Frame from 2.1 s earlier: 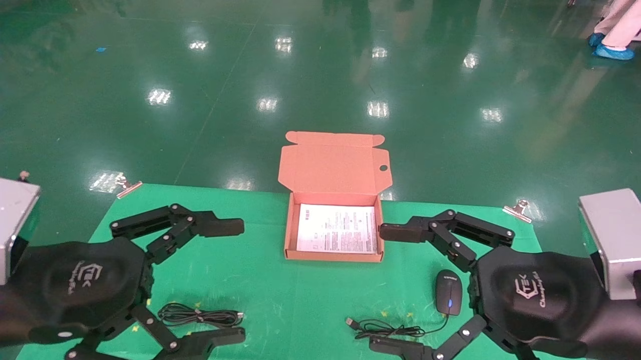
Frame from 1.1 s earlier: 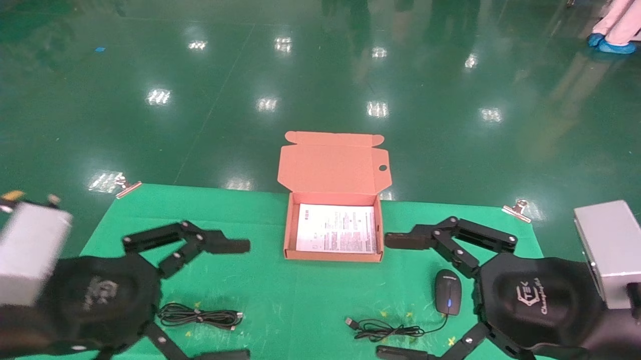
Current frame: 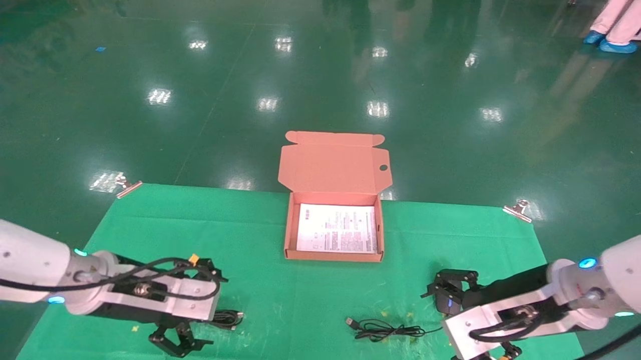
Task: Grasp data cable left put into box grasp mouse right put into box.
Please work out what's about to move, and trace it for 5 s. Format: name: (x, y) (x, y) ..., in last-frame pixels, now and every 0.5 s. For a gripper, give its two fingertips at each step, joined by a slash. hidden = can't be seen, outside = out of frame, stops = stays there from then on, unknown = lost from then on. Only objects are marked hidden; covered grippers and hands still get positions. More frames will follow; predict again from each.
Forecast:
black bundled data cable: (200, 316) (200, 316) (200, 316) (200, 316) (200, 316) (200, 316) (201, 315) (201, 313) (202, 291) (203, 264) (215, 223)
black wired mouse: (448, 293) (448, 293) (448, 293) (448, 293) (448, 293) (448, 293) (448, 293) (448, 293) (446, 285) (445, 275) (408, 215)
robot's left gripper: (203, 345)/(219, 297) (192, 347)/(207, 303) (198, 340)/(206, 298) (197, 340)/(203, 300) (192, 340)/(197, 302) (194, 337)/(198, 304) (197, 330)/(199, 312) (198, 325)/(199, 318) (198, 309)/(199, 303) (200, 263)/(201, 257) (216, 218)/(217, 213)
robot's right gripper: (454, 358)/(429, 309) (451, 352)/(427, 307) (430, 356)/(414, 311) (420, 355)/(407, 313) (418, 353)/(404, 313) (415, 349)/(404, 316) (411, 342)/(404, 323) (408, 335)/(406, 330) (411, 320)/(410, 318) (437, 235)/(437, 233) (435, 152)/(436, 150)

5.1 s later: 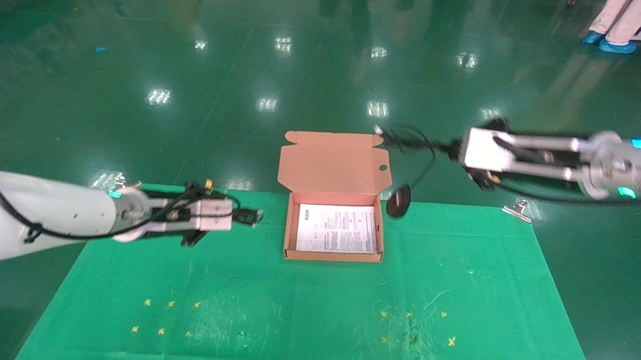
black bundled data cable: (218, 214) (244, 154) (242, 127) (226, 144) (206, 171) (190, 187) (190, 186) (195, 186) (216, 188) (241, 192) (283, 200)
black wired mouse: (399, 201) (368, 156) (342, 144) (332, 159) (321, 186) (316, 213) (317, 223) (318, 231) stops
robot's left gripper: (221, 208)/(221, 202) (237, 162)/(238, 157) (235, 131)/(235, 126) (219, 157)/(219, 152) (192, 185)/(192, 180) (182, 193)/(182, 188) (181, 193)/(182, 188) (181, 193)/(181, 188) (189, 195)/(189, 189) (230, 194)/(230, 189) (291, 193)/(291, 188)
robot's right gripper: (427, 138)/(427, 135) (385, 85)/(386, 82) (354, 69)/(355, 67) (341, 100)/(341, 98) (330, 138)/(331, 136) (329, 171)/(329, 169) (348, 201)/(348, 199) (342, 213)/(342, 211) (343, 213)/(343, 209) (364, 199)/(365, 186) (411, 191)/(418, 161)

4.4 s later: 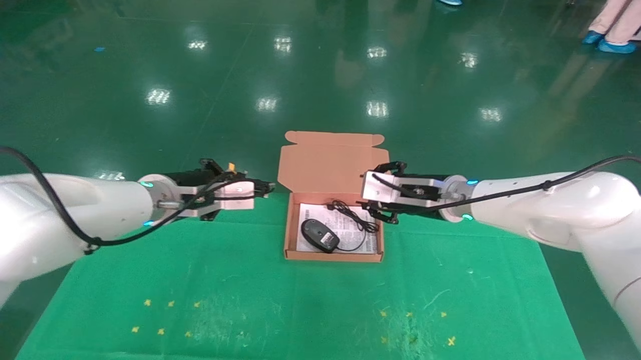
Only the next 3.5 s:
black bundled data cable: (232, 190) (275, 198) (317, 206) (335, 213) (334, 218) stops
robot's left gripper: (219, 195)/(219, 190) (280, 191)/(281, 187) (318, 204)/(318, 199) (325, 215)/(326, 210) (323, 215)/(324, 205) (301, 171)/(300, 146) (285, 196)/(278, 162) (285, 238)/(271, 203)
robot's right gripper: (356, 203)/(358, 192) (401, 190)/(407, 163) (441, 196)/(452, 158) (451, 198)/(465, 156) (451, 197)/(466, 155) (453, 160)/(470, 115) (440, 176)/(456, 131) (412, 219)/(428, 174)

